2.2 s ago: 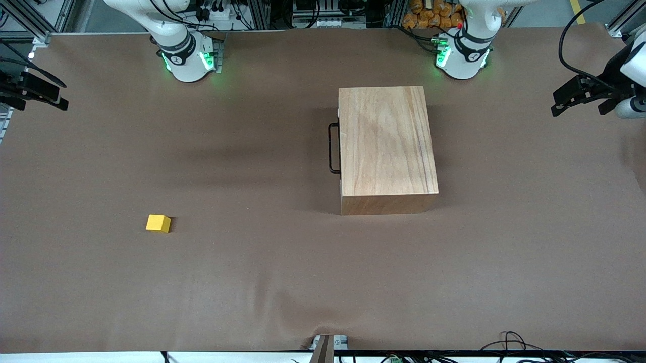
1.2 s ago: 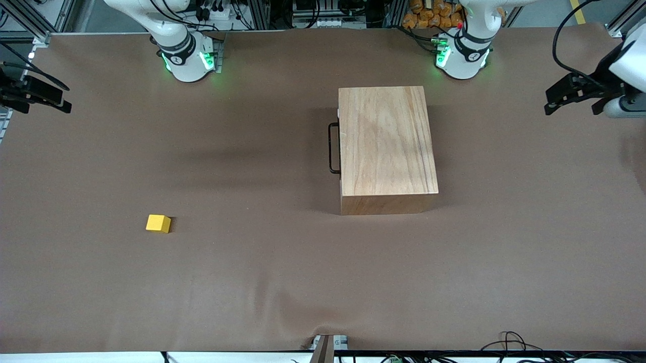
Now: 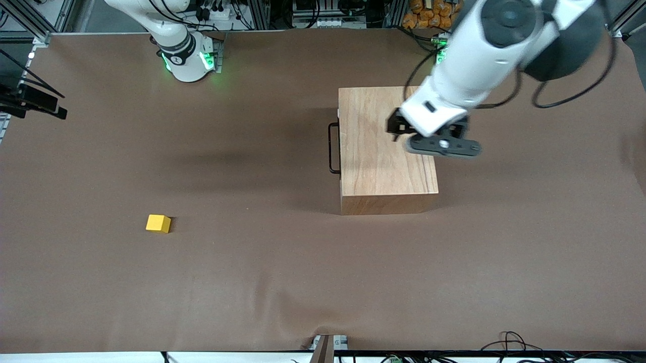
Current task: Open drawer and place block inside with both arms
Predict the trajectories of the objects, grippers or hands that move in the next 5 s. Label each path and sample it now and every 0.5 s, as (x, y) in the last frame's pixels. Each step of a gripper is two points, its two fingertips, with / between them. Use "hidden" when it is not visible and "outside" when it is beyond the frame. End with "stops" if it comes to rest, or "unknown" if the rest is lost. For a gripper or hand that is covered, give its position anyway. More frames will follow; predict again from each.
wooden drawer with black handle: (378, 149) (378, 149) (378, 149) (378, 149) (378, 149) (376, 149) (374, 149) (367, 149) (358, 149) (350, 149) (349, 149)
robot's left gripper: (398, 138)/(436, 143) (305, 136)/(340, 131) (280, 134)/(311, 127) (295, 134)/(323, 127) (307, 138)/(332, 132) (309, 142)/(334, 137) (306, 148)/(330, 144) (291, 150)/(317, 148) (282, 149)/(308, 147) (274, 148)/(301, 147) (271, 147)/(298, 146)
robot's right gripper: (27, 114)/(65, 115) (14, 115)/(50, 118) (26, 125)/(61, 128) (30, 128)/(65, 131) (27, 130)/(63, 129) (43, 138)/(76, 136) (41, 134)/(74, 132) (42, 139)/(75, 129) (49, 146)/(78, 133) (67, 174)/(93, 164) (91, 200)/(112, 179)

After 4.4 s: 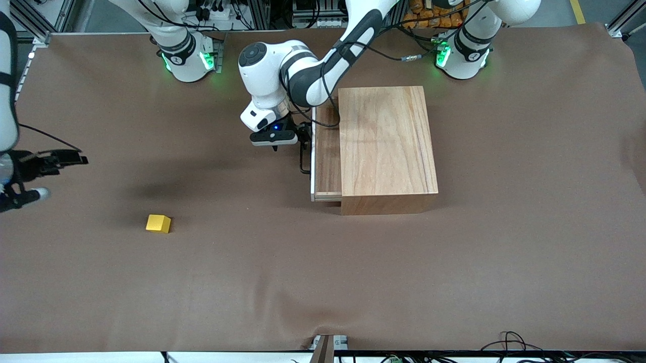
robot's left gripper: (276, 148)/(303, 147) (271, 147)/(298, 146) (269, 146)/(296, 145) (269, 146)/(296, 145) (269, 146)/(296, 145) (270, 146)/(297, 145) (271, 143)/(298, 144) (277, 145)/(304, 148) (283, 146)/(311, 149) (294, 134)/(326, 135) (327, 123)/(363, 122)
robot's right gripper: (59, 170)/(86, 160) (82, 194)/(105, 176) (112, 206)/(133, 185) (109, 204)/(135, 190) (113, 201)/(138, 195) (133, 214)/(155, 210) (140, 215)/(163, 214) (135, 224)/(158, 223) (136, 226)/(160, 225) (136, 226)/(160, 225) (142, 226)/(158, 225)

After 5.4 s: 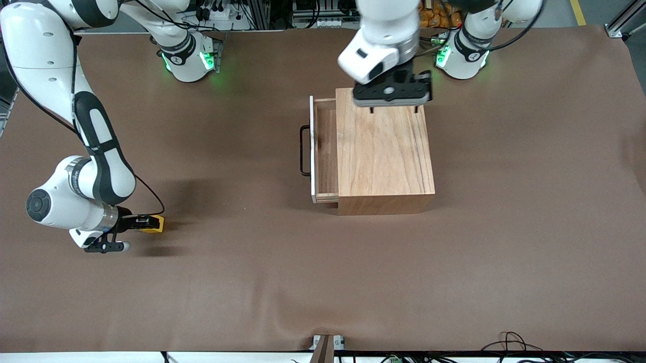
yellow block: (152, 224) (151, 222) (201, 213) (271, 187) (313, 162) (324, 159) (328, 169) stops
robot's left gripper: (375, 110)/(415, 109) (454, 93)/(498, 95) (497, 97)/(541, 99) (540, 110)/(584, 114) (542, 126)/(588, 132) (537, 134)/(583, 140) (539, 126)/(585, 132) (539, 125)/(585, 131) (541, 125)/(587, 131) (545, 126)/(592, 130) (552, 126)/(598, 129)
robot's right gripper: (143, 226)/(157, 226) (141, 224)/(156, 222) (194, 215)/(211, 211) (263, 189)/(281, 184) (304, 166)/(322, 163) (315, 161)/(333, 158) (310, 160)/(339, 155) (300, 162)/(331, 158) (247, 174)/(280, 168) (190, 170)/(222, 163) (118, 157)/(153, 150)

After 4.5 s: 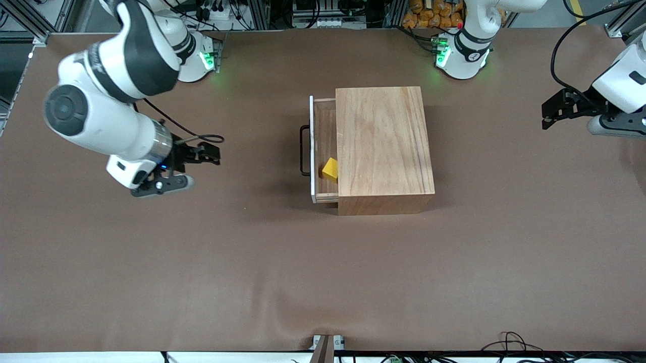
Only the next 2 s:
robot's right gripper: (186, 169)/(218, 161) (111, 155)/(146, 148) (56, 133)/(93, 127) (40, 124)/(81, 119) (34, 120)/(76, 116)

